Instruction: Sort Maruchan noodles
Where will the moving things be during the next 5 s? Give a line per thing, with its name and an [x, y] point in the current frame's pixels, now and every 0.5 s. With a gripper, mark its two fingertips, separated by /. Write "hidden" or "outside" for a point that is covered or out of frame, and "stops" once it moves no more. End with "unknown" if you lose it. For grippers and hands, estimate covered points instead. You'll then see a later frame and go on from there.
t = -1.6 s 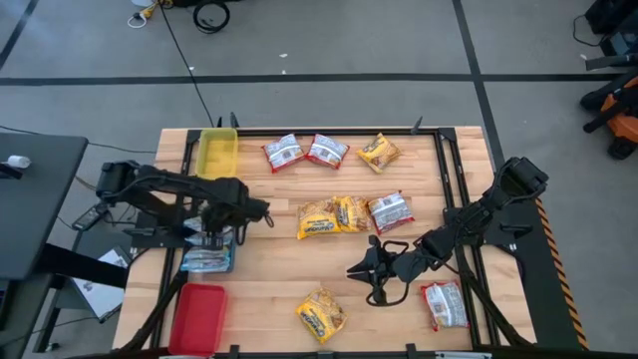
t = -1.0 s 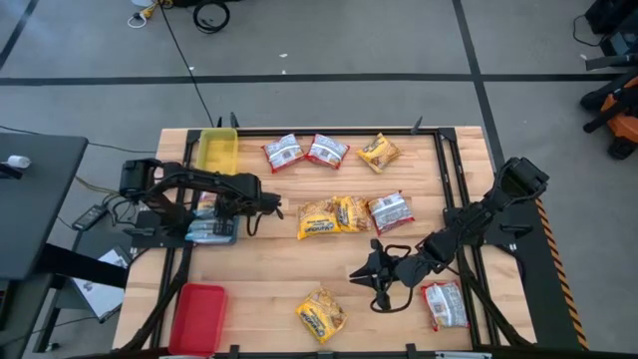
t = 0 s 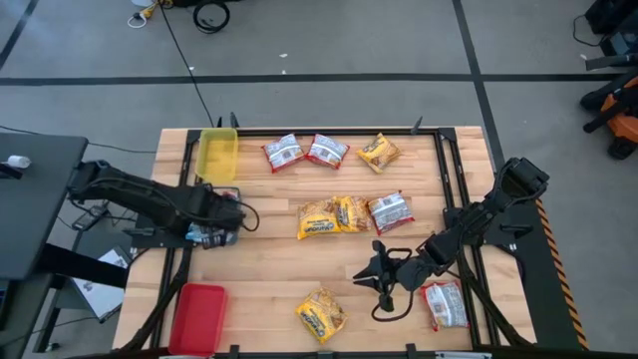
robot's left gripper: [213, 214]/[215, 221] [223, 217]/[225, 223] [225, 217]/[225, 217] [214, 209]/[214, 209] [219, 209]/[220, 211] [230, 184]/[232, 188] [232, 209]/[232, 209] [234, 201]/[234, 202] [216, 205]/[216, 205] [217, 193]/[218, 193] [239, 191]/[239, 192]
robot's right gripper: [353, 283]/[353, 279] [354, 284]/[353, 280] [354, 284]/[353, 279] [355, 286]/[355, 282] [357, 287]/[356, 282] [355, 284]/[355, 280] [360, 291]/[359, 287] [361, 293]/[360, 289] [363, 295]/[362, 291] stops

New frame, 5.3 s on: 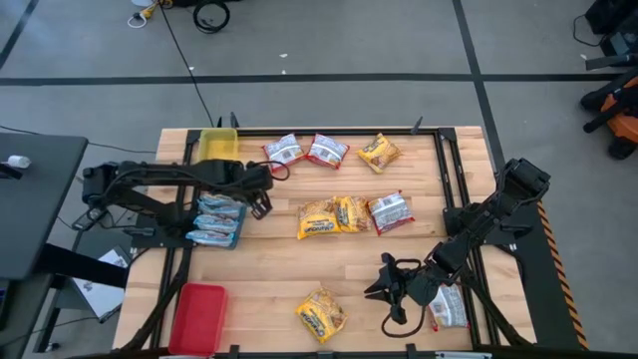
blue plastic bin: [220, 219] [220, 219] [220, 219] [220, 219] [222, 219] [227, 221] [231, 221] stops
light blue noodle packet: [209, 237] [209, 237] [209, 237] [209, 237] [215, 238] [223, 241] [229, 242] stops
light blue noodle packet: [216, 224] [216, 224] [216, 224] [216, 224] [219, 225] [225, 228] [230, 231] stops
light blue noodle packet: [219, 210] [219, 210] [219, 210] [219, 210] [221, 210] [226, 212] [230, 214] stops
robot's left gripper: [258, 194]/[259, 194] [240, 214]/[241, 214] [234, 226]/[235, 227] [256, 224]/[257, 224] [240, 227]/[240, 228] [227, 219]/[228, 220] [228, 230]/[228, 230] [202, 230]/[202, 230] [249, 241]/[249, 242] [275, 239]/[275, 239] [282, 221]/[282, 222]

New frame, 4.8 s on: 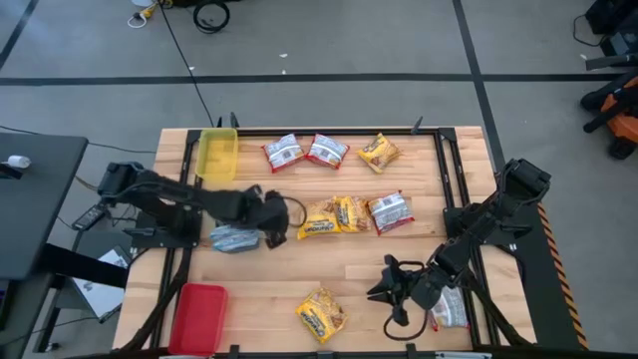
blue plastic bin: [233, 221] [233, 222] [232, 222] [227, 223] [217, 225] stops
light blue noodle packet: [234, 242] [233, 243] [233, 243] [225, 244] [214, 245] [207, 246] stops
light blue noodle packet: [232, 231] [231, 232] [231, 232] [224, 233] [214, 235] [208, 235] stops
light blue noodle packet: [232, 214] [232, 215] [231, 216] [226, 217] [217, 218] [211, 218] stops
light blue noodle packet: [231, 203] [231, 204] [230, 205] [225, 206] [217, 207] stops
yellow noodle packet: [321, 314] [321, 314] [321, 314] [321, 314] [321, 314] [321, 314] [321, 314] [321, 314] [321, 314] [310, 314] [291, 313]
robot's left gripper: [278, 217]/[278, 218] [270, 221]/[270, 222] [265, 225]/[265, 226] [257, 230]/[257, 231] [254, 221]/[254, 222] [243, 226]/[243, 226] [290, 262]/[290, 263] [303, 314]/[299, 326] [315, 317]/[308, 332] [315, 308]/[309, 318] [325, 308]/[325, 309]
robot's right gripper: [368, 299]/[367, 295] [369, 300]/[368, 296] [372, 303]/[371, 298] [375, 306]/[375, 302] [380, 310]/[379, 306] [381, 310]/[380, 306] [373, 300]/[372, 296] [365, 297]/[365, 295] [367, 314]/[367, 312] stops

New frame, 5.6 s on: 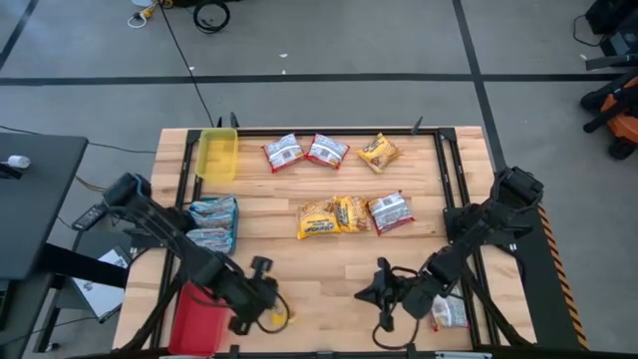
yellow noodle packet: [269, 312] [221, 313] [194, 324] [194, 340] [194, 342] stops
robot's left gripper: [269, 301]/[269, 301] [202, 310]/[202, 311] [177, 325]/[177, 325] [182, 341]/[182, 341] [185, 342]/[185, 342] [193, 342]/[195, 347] [211, 329]/[212, 336] [304, 277]/[304, 286] [329, 254]/[330, 270] [325, 224]/[329, 239] [321, 222]/[324, 234]
robot's right gripper: [355, 298]/[355, 297] [346, 287]/[346, 286] [355, 302]/[355, 301] [361, 307]/[361, 307] [360, 307]/[360, 306] [352, 298]/[352, 297] [354, 303]/[354, 302] [365, 290]/[365, 289] [376, 287]/[376, 286] [372, 275]/[373, 274] [371, 282]/[371, 281]

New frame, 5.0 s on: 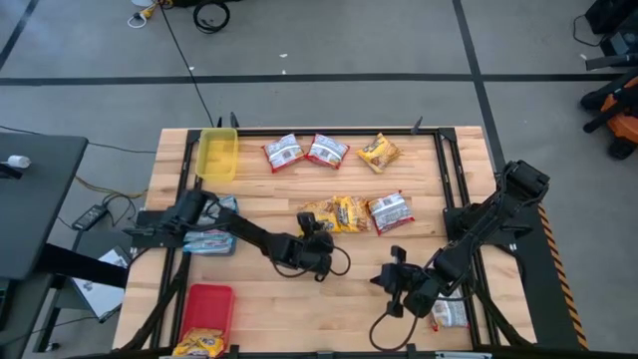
yellow noodle packet: [319, 218] [285, 247] [251, 276] [227, 297] [210, 313] [202, 323] [205, 325] [204, 327] [200, 332] stops
robot's left gripper: [321, 222]/[324, 234] [313, 224]/[313, 225] [270, 262]/[270, 262] [201, 303]/[201, 304] [201, 328]/[201, 328] [208, 324]/[208, 324] [207, 315]/[209, 321] [201, 318]/[202, 321] [207, 319]/[207, 320] [210, 317]/[210, 317] [198, 326]/[198, 326]
robot's right gripper: [371, 282]/[371, 281] [369, 289]/[369, 288] [367, 286]/[367, 286] [365, 285]/[365, 284] [366, 287]/[367, 286] [366, 287]/[367, 286] [367, 287]/[367, 286] [367, 289]/[367, 289] [368, 292]/[368, 292] stops

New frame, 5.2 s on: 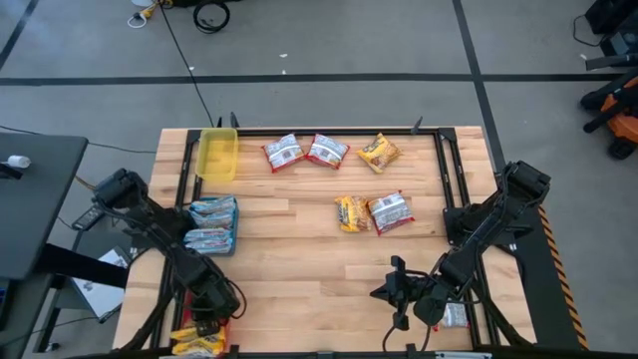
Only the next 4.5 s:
yellow noodle packet: [352, 213] [352, 213] [352, 213] [352, 212] [351, 213] [343, 241] [335, 282] [337, 281] [339, 283] [337, 290]
robot's left gripper: [195, 326]/[195, 326] [205, 317]/[205, 318] [275, 290]/[274, 291] [274, 285]/[274, 286] [287, 285]/[287, 286] [303, 282]/[302, 290] [333, 283]/[329, 305] [343, 266]/[345, 287] [348, 269]/[347, 289] [344, 283]/[342, 293]
robot's right gripper: [371, 296]/[371, 295] [365, 284]/[366, 283] [345, 244]/[345, 242] [358, 239]/[355, 224] [353, 222]/[353, 219] [353, 254]/[353, 254] [349, 281]/[349, 281] [351, 285]/[350, 285] [350, 294]/[350, 294] [349, 295]/[349, 292]

